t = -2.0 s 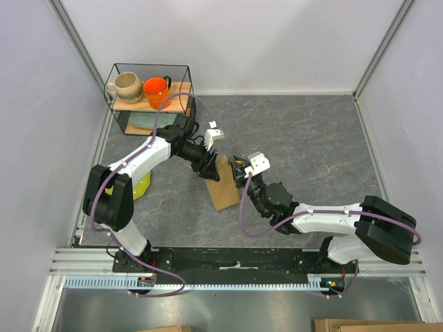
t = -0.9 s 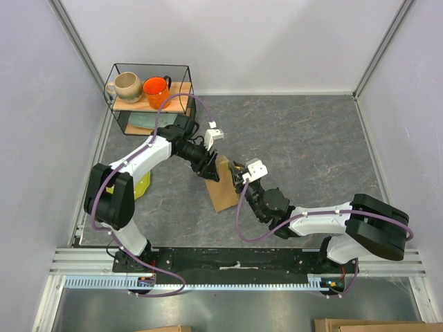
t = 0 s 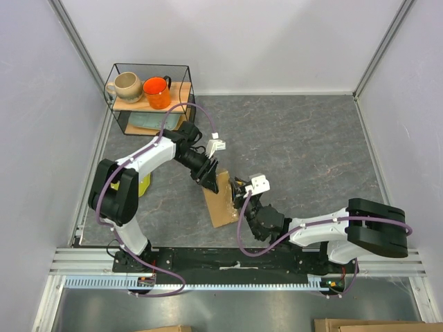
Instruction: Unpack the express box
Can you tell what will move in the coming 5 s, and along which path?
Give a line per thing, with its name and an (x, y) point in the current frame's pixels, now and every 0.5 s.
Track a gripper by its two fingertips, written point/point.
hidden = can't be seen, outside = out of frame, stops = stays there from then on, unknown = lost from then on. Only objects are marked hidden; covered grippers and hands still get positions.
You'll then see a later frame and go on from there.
brown cardboard box: (221, 199) (221, 200) (221, 200) (220, 189) (220, 182) stops
yellow utility knife: (241, 185) (242, 193) (242, 202) (252, 194) (252, 196) (248, 192) (246, 187) stops
robot's left gripper: (214, 187)/(218, 191) (212, 190)/(217, 194) (213, 187)/(218, 192) (217, 178)/(222, 188) (215, 170)/(221, 181) stops
robot's right gripper: (231, 180)/(233, 179) (232, 195)/(234, 194) (240, 204)/(243, 203) (244, 198)/(246, 197) (248, 200)/(250, 199) (247, 193)/(250, 191) (243, 191)/(245, 190) stops

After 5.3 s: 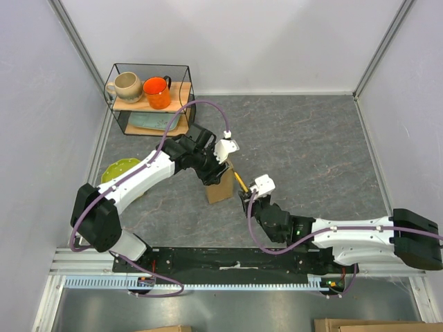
brown cardboard box: (219, 181) (221, 183) (224, 180) (227, 178) (227, 177) stops
yellow utility knife: (243, 185) (244, 190) (250, 190) (256, 190) (249, 193) (243, 195) (236, 198) (230, 200) (228, 203) stops
robot's left gripper: (215, 172)/(220, 183) (217, 175)/(222, 186) (219, 174)/(224, 185) (220, 168)/(226, 179) (209, 171)/(220, 190) (207, 165)/(218, 185) (212, 154)/(217, 181) (216, 188)/(212, 203) (213, 200)/(213, 200) stops
robot's right gripper: (240, 190)/(242, 189) (242, 198)/(244, 197) (245, 198)/(248, 197) (253, 201)/(255, 199) (258, 201)/(261, 200) (259, 201)/(261, 200) (239, 204)/(241, 202) (228, 209)/(230, 207) (227, 213)/(229, 210) (228, 215)/(234, 204) (225, 215)/(232, 203)

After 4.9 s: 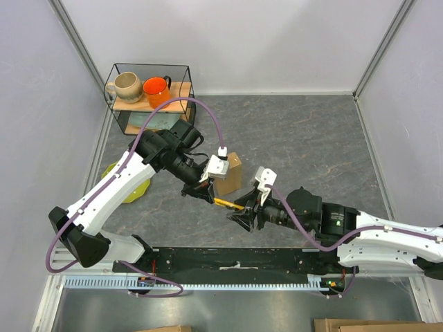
yellow utility knife: (229, 205) (229, 208) (230, 209) (232, 193) (235, 165) (239, 155) (239, 163) (239, 167) (239, 165) (239, 168) (256, 167)
robot's left gripper: (215, 201)/(215, 201) (215, 205)/(215, 205) (215, 206)/(215, 206) (215, 204)/(215, 204) (212, 168)/(212, 168) (217, 162)/(217, 162) (216, 168)/(216, 168) (216, 174)/(216, 174) (216, 176)/(216, 176) (217, 176)/(216, 178) (211, 147)/(218, 168)
robot's right gripper: (227, 215)/(233, 202) (225, 210)/(227, 206) (219, 209)/(221, 205) (224, 212)/(233, 198) (245, 201)/(259, 182) (225, 199)/(239, 180) (224, 179)/(237, 161) (217, 175)/(226, 160) (216, 170)/(221, 161) (218, 167)/(219, 164) (242, 162)/(244, 159)

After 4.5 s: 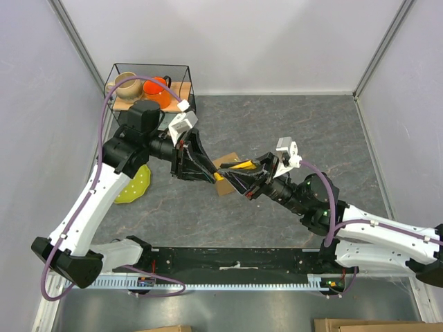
yellow utility knife: (239, 168) (257, 167) (272, 166) (273, 168) (270, 167) (258, 161) (246, 157) (241, 159) stops
robot's left gripper: (218, 172)/(215, 180) (211, 147)/(219, 168) (217, 153)/(228, 172) (219, 151)/(229, 172) (222, 163)/(227, 174) (219, 156)/(223, 164) (219, 168)/(222, 174) stops
robot's right gripper: (219, 167)/(220, 164) (245, 161)/(247, 159) (257, 162)/(259, 160) (258, 165)/(261, 163) (258, 166)/(261, 164) (242, 165)/(245, 163) (237, 151)/(240, 149) (231, 152)/(234, 150) stops

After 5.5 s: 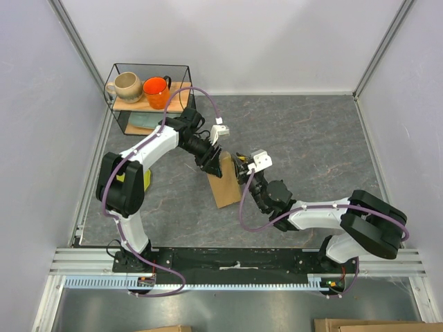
yellow utility knife: (242, 159) (242, 162) (242, 166) (243, 170) (244, 174) (244, 181) (246, 185) (251, 184) (250, 185) (246, 187) (239, 191)
robot's left gripper: (219, 170)/(222, 176) (219, 171)/(222, 177) (218, 174)/(222, 180) (218, 177)/(222, 182) (218, 178)/(223, 184) (218, 176)/(223, 182) (218, 171)/(223, 178) (214, 161)/(220, 169) (215, 155)/(225, 174) (218, 153)/(226, 173) (228, 177)/(223, 198)
robot's right gripper: (233, 154)/(236, 153) (232, 156)/(235, 155) (232, 162)/(235, 161) (235, 169)/(237, 168) (236, 173)/(239, 172) (237, 188)/(239, 187) (246, 198)/(246, 198) (248, 200)/(249, 200) (255, 198)/(255, 198) (251, 200)/(252, 200) (239, 207)/(239, 207)

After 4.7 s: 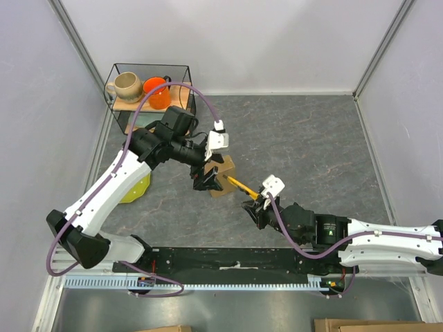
yellow utility knife: (244, 188) (241, 191) (244, 191) (248, 168) (250, 155) (248, 159) (247, 160) (246, 159) (246, 159) (249, 160) (251, 160)
robot's left gripper: (224, 163)/(224, 188) (225, 188)/(225, 191) (227, 191)/(227, 191) (229, 171)/(229, 171) (231, 163)/(231, 163) (228, 170)/(228, 170) (228, 171)/(228, 171) (227, 171)/(227, 171) (228, 164)/(226, 173) (226, 169)/(226, 169) (228, 158)/(225, 177)
robot's right gripper: (242, 203)/(242, 203) (238, 207)/(239, 207) (242, 205)/(251, 196) (258, 198)/(271, 184) (245, 196)/(261, 180) (228, 169)/(243, 154) (224, 164)/(231, 154) (226, 157)/(227, 155) (230, 157)/(232, 155) (231, 156)/(233, 154) (235, 162)/(237, 159)

